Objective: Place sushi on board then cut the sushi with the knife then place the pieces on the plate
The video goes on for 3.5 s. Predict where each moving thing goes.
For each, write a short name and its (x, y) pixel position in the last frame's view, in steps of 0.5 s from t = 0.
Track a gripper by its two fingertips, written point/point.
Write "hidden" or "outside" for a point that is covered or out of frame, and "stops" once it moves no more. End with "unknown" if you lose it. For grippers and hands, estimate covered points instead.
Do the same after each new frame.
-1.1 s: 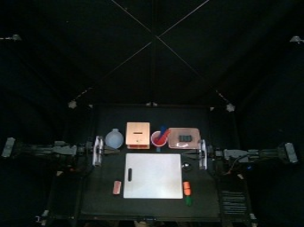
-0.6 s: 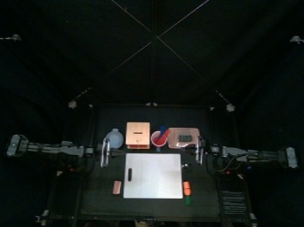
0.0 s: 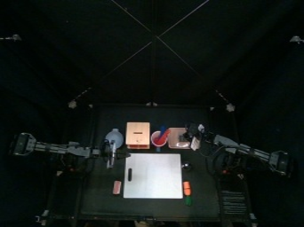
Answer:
dark green sushi roll: (185, 138) (185, 138) (185, 138) (185, 138) (185, 138) (184, 136) (179, 145) (174, 154)
robot's right gripper: (181, 138)/(183, 133) (183, 141)/(185, 132) (184, 141)/(186, 132) (183, 142)/(184, 133) (182, 142)/(183, 135) (182, 140)/(185, 134) (178, 148)/(183, 144) (171, 159)/(177, 156)

